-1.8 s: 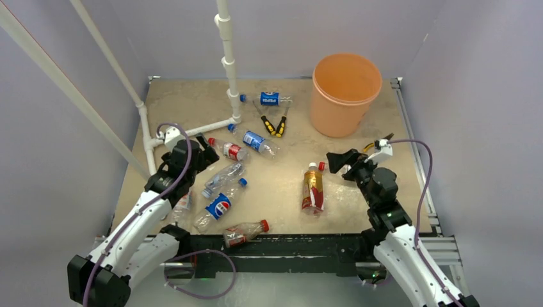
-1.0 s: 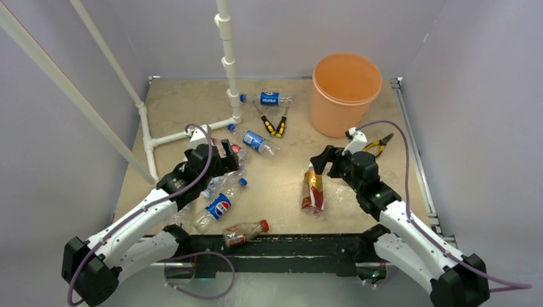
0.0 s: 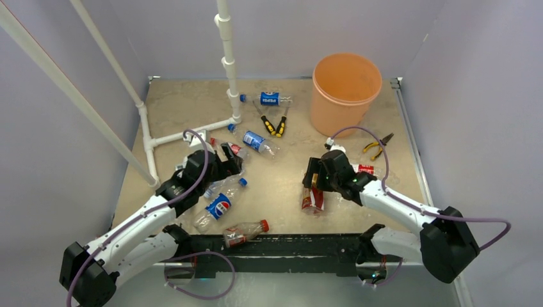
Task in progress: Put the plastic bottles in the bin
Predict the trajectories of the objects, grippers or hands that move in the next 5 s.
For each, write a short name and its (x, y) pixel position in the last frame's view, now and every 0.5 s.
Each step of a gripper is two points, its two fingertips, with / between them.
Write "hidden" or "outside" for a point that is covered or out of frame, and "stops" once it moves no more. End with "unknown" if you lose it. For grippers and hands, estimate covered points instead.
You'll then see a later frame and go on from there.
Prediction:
gold and red label bottle with white cap: (313, 189) (310, 189) (304, 170) (298, 160) (295, 159) (288, 160) (281, 155) (278, 149) stops
robot's left gripper: (218, 165)/(241, 159) (219, 166)/(241, 160) (221, 164)/(242, 158) (244, 140)/(255, 153) (272, 161)/(269, 180) (292, 173)/(290, 194) (288, 172)/(290, 185) (276, 146)/(285, 162) (271, 148)/(281, 164) stops
robot's right gripper: (304, 181)/(324, 183) (301, 184)/(317, 186) (297, 170)/(310, 167) (295, 157)/(302, 146) (293, 162)/(293, 150) (286, 163)/(286, 151) (281, 155)/(289, 139) (302, 116)/(317, 101) (276, 123)/(290, 116) (285, 125)/(293, 120) (283, 126)/(293, 121)

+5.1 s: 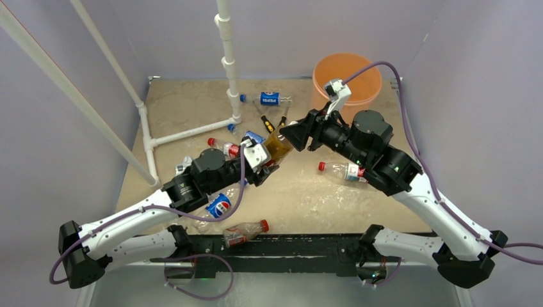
gold and red label bottle with white cap: (277, 147) (281, 144) (329, 94) (357, 64) (349, 70) (338, 81) hidden (338, 102) stops
robot's left gripper: (269, 148)/(278, 165) (261, 141)/(280, 164) (213, 142)/(238, 145) (223, 151)/(246, 150) (224, 156)/(246, 154) (227, 164)/(249, 162) (229, 167)/(250, 165) (228, 168)/(250, 166) (214, 167)/(237, 161) (206, 178)/(228, 166) (209, 183)/(231, 172)
robot's right gripper: (282, 128)/(293, 122) (293, 124)/(299, 121) (356, 62)/(366, 65) (383, 41)/(392, 45) (357, 54)/(365, 57) (332, 73)/(339, 75) (325, 83)/(336, 85) (325, 60)/(344, 64) (339, 75)/(356, 72) (298, 160)/(308, 152) (315, 158)/(329, 157)

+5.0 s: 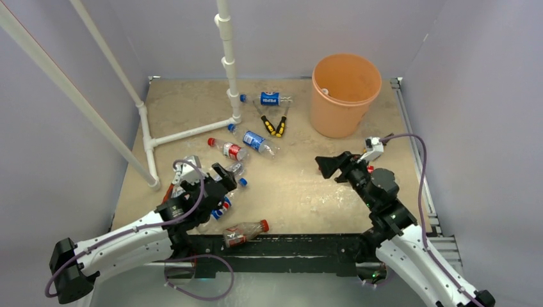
clear bottle with red cap and red, white and teal label: (350, 172) (350, 172) (350, 172) (350, 172) (340, 169) (335, 168) (330, 168) (318, 167) (311, 164) stops
robot's left gripper: (210, 183)/(232, 172) (240, 185)/(257, 181) (265, 184)/(277, 183) (267, 182)/(278, 182) (270, 184)/(282, 184) (271, 186)/(283, 184) (265, 184)/(278, 182) (267, 189)/(282, 186) (266, 180)/(281, 179) (262, 180)/(278, 180) (261, 183)/(276, 183)
robot's right gripper: (316, 157)/(331, 157) (332, 153)/(350, 164) (367, 143)/(381, 161) (379, 158)/(389, 177) (363, 157)/(372, 171) (360, 159)/(369, 175) (359, 155)/(367, 166) (336, 168)/(343, 176) (332, 162)/(343, 172) (321, 153)/(339, 161) (307, 169)/(325, 173)

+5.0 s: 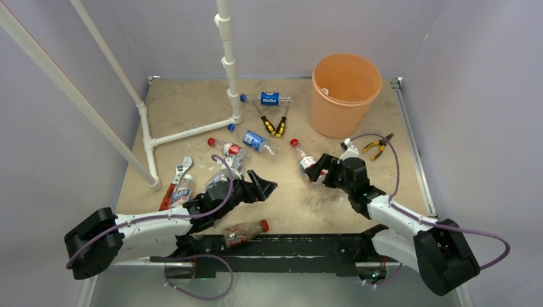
clear bottle with red cap and red, white and teal label: (309, 165) (305, 165) (303, 162) (302, 154) (303, 158) (303, 170) (305, 166) (301, 164) (298, 163) (290, 159) (277, 159)
robot's left gripper: (260, 184)/(276, 183) (254, 180)/(270, 179) (251, 179)/(269, 178) (250, 165)/(269, 165) (256, 137)/(276, 144) (279, 132)/(293, 150) (298, 148)/(305, 169) (307, 160)/(309, 177) (309, 165)/(311, 173) (298, 159)/(301, 167) (281, 157)/(287, 166)
robot's right gripper: (306, 170)/(324, 174) (299, 171)/(320, 174) (295, 179)/(311, 179) (297, 170)/(308, 168) (298, 181)/(304, 171) (299, 192)/(303, 180) (300, 189)/(302, 176) (298, 187)/(300, 175) (296, 188)/(298, 174) (302, 186)/(310, 164) (314, 171)/(327, 154)

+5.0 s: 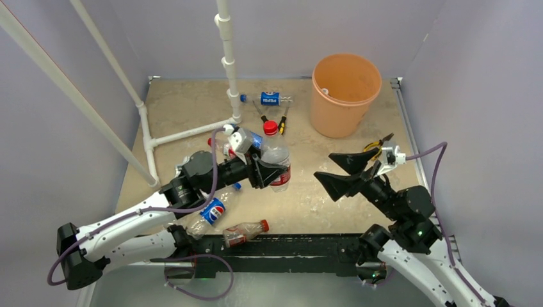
clear bottle with red cap and red, white and teal label: (276, 159) (280, 177) (281, 180) (281, 180) (281, 180) (283, 179) (290, 176) (307, 159) (317, 130) (344, 97) (359, 74)
robot's left gripper: (282, 158)/(287, 167) (283, 178)/(287, 188) (284, 182)/(288, 192) (284, 182)/(288, 192) (284, 182)/(288, 192) (281, 178)/(290, 196) (272, 165)/(284, 189) (252, 149)/(265, 177) (254, 150)/(268, 174) (250, 149)/(264, 173) (244, 147)/(259, 169)
robot's right gripper: (315, 170)/(329, 153) (307, 162)/(320, 142) (290, 152)/(301, 136) (286, 155)/(294, 142) (285, 155)/(291, 144) (286, 152)/(289, 147) (300, 151)/(303, 145) (335, 142)/(339, 136) (345, 107)/(351, 105) (373, 80)/(379, 79) (390, 57)/(398, 61)

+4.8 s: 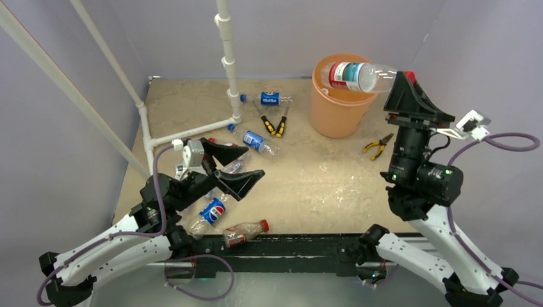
clear bottle with red cap and red, white and teal label: (363, 77) (354, 71) (354, 78) (346, 84) (341, 91) (340, 93) stops
robot's left gripper: (249, 147)/(263, 170) (242, 149)/(257, 169) (240, 154)/(256, 173) (241, 156)/(257, 174) (243, 157)/(259, 174) (240, 157)/(256, 174) (237, 158)/(257, 168) (220, 171)/(244, 168) (215, 180)/(237, 177) (229, 193)/(248, 193) (236, 200)/(254, 200)
robot's right gripper: (399, 70)/(406, 72) (377, 48)/(386, 52) (370, 51)/(378, 54) (355, 66)/(362, 69) (343, 83)/(350, 85) (335, 68)/(355, 74) (349, 50)/(374, 51) (275, 178)/(286, 166) (268, 222)/(277, 209) (265, 242)/(270, 234) (254, 236)/(260, 230)

